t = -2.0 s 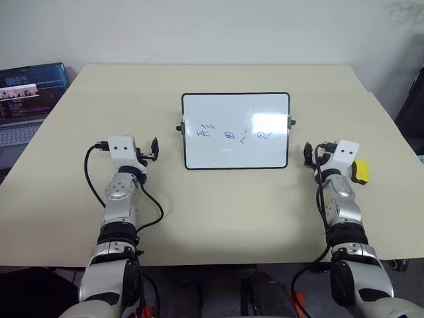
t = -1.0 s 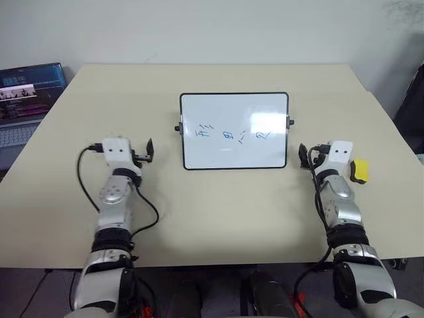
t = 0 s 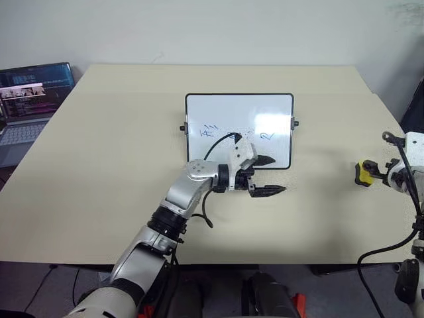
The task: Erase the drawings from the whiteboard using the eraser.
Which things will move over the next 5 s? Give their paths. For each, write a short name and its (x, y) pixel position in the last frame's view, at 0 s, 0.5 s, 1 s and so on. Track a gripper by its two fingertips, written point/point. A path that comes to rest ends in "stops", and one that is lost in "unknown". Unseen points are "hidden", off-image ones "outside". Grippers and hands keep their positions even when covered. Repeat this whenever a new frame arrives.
yellow and black eraser: (364, 173) (365, 173) (361, 167) (337, 131) (281, 105) (197, 110) (203, 118) (189, 144) (203, 129) (218, 110) (197, 128)
left gripper: (286, 189)/(276, 161) (284, 190)/(273, 163) (272, 187)/(261, 161) (228, 171)/(214, 149) (193, 161)/(175, 141) (192, 162)/(174, 142) (192, 166)/(173, 147) (191, 168)/(172, 149) (189, 168)/(170, 148) (191, 165)/(172, 146) (191, 164)/(172, 145)
right gripper: (363, 165)/(386, 160) (360, 168)/(375, 162) (353, 162)/(362, 157) (326, 126)/(337, 121) (270, 102)/(282, 97) (189, 113)/(199, 103) (197, 121)/(206, 111) (183, 147)/(190, 136) (196, 133)/(205, 123) (211, 113)/(221, 103) (190, 131)/(199, 121)

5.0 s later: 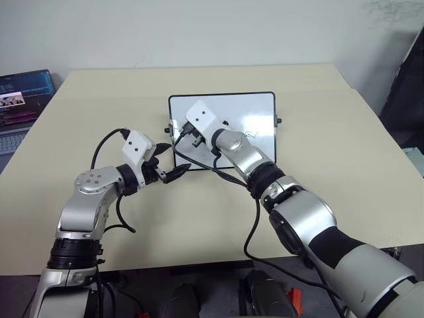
yellow and black eraser: (197, 128) (196, 134) (219, 121) (290, 133) (308, 134) (307, 129) (304, 127) (276, 124) (245, 121) (226, 140) (232, 141)
left gripper: (191, 164)/(172, 145) (191, 164)/(172, 145) (185, 159)/(166, 138) (182, 154)/(165, 131) (185, 153)/(167, 128) (186, 151)/(168, 127) (187, 151)/(170, 126) (193, 154)/(176, 130) (201, 159)/(183, 136) stops
right gripper: (190, 131)/(199, 121) (187, 137)/(197, 127) (207, 123)/(219, 113) (278, 135)/(292, 125) (295, 137)/(309, 126) (294, 133)/(308, 121) (291, 131)/(305, 119) (265, 127)/(278, 116) (236, 124)/(247, 114) (219, 144)/(227, 133) (225, 145)/(233, 134)

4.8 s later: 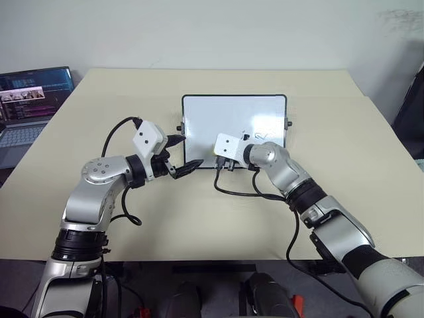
yellow and black eraser: (224, 152) (244, 124) (241, 136) (238, 157) (256, 123) (252, 132) (249, 141) (268, 131) (295, 129) (322, 128) (315, 126)
left gripper: (203, 160)/(186, 138) (204, 158)/(187, 134) (205, 157)/(187, 134) (205, 156)/(187, 134) (205, 156)/(187, 133) (205, 157)/(187, 134) (205, 157)/(187, 135) (201, 156)/(183, 133) (194, 153)/(175, 129) (186, 150)/(168, 125) (186, 151)/(168, 127)
right gripper: (217, 156)/(225, 144) (237, 128)/(245, 117) (233, 140)/(242, 130) (231, 161)/(239, 150) (248, 126)/(258, 116) (245, 135)/(254, 125) (241, 145)/(250, 134) (259, 135)/(269, 124) (284, 132)/(297, 122) (309, 128)/(325, 120) (303, 127)/(319, 119)

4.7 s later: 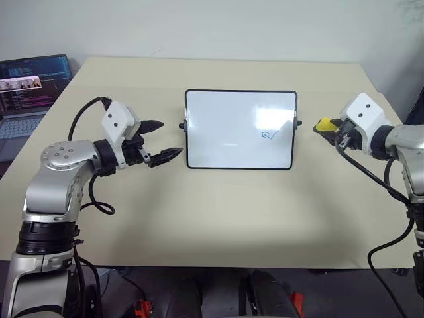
yellow and black eraser: (327, 128) (307, 125) (288, 122) (276, 131) (265, 152) (264, 153) (266, 151) (263, 131) (267, 119) (325, 116) (356, 174)
left gripper: (183, 148)/(164, 124) (189, 153)/(171, 128) (195, 157)/(178, 133) (200, 160)/(184, 135) (200, 160)/(184, 136) (201, 160)/(184, 136) (202, 160)/(186, 135) (203, 160)/(187, 135) (203, 160)/(187, 135) (237, 171)/(227, 141) (297, 194)/(289, 162)
right gripper: (313, 129)/(330, 121) (296, 126)/(311, 117) (278, 122)/(292, 114) (267, 133)/(279, 124) (258, 155)/(267, 145) (257, 157)/(266, 146) (259, 155)/(268, 144) (256, 135)/(265, 125) (260, 122)/(269, 112) (312, 114)/(329, 105) (345, 170)/(362, 166)

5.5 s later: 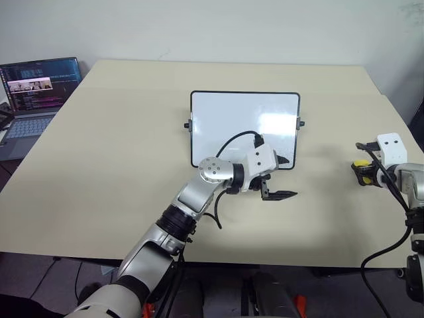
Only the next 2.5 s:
left gripper: (297, 193)/(290, 162) (294, 186)/(285, 155) (292, 183)/(282, 153) (283, 172)/(271, 144) (232, 118)/(206, 100) (146, 109)/(104, 109)
right gripper: (352, 167)/(368, 164) (353, 168)/(369, 165) (354, 167)/(374, 161) (351, 157)/(379, 149) (343, 104)/(379, 102) (311, 123)/(348, 125)

